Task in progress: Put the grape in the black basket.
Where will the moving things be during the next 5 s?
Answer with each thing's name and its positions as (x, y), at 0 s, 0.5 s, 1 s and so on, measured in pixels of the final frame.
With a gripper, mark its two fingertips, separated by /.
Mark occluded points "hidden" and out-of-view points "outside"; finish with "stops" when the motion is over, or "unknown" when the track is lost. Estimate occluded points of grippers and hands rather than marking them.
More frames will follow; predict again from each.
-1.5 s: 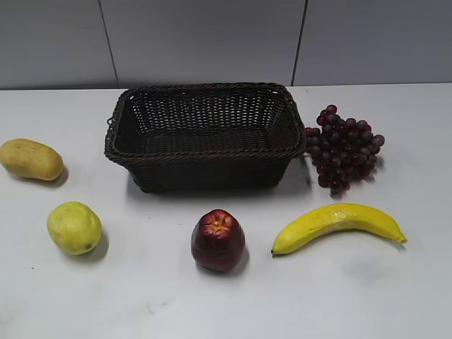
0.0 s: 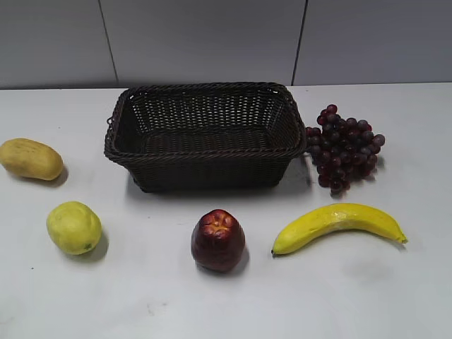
bunch of dark red grapes: (344, 148) (344, 148) (344, 148) (344, 148) (342, 147) (340, 132) (317, 96) (277, 57) (246, 51) (234, 118) (238, 131)
robot's right gripper: outside (423, 91)/outside (353, 117)/(393, 116) (326, 139)/(360, 137) (326, 144)/(349, 142) (329, 139)/(348, 137) (354, 45)/(367, 44) outside (227, 31)/(239, 29) (226, 120)/(239, 116) (223, 77)/(256, 67)

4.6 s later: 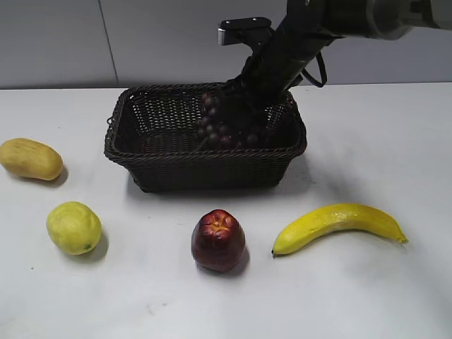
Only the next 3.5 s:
bunch of dark red grapes: (232, 126) (238, 131) stops
robot's right gripper: (223, 121)/(242, 116) (227, 61)/(262, 52) outside (439, 117)/outside outside outside outside outside

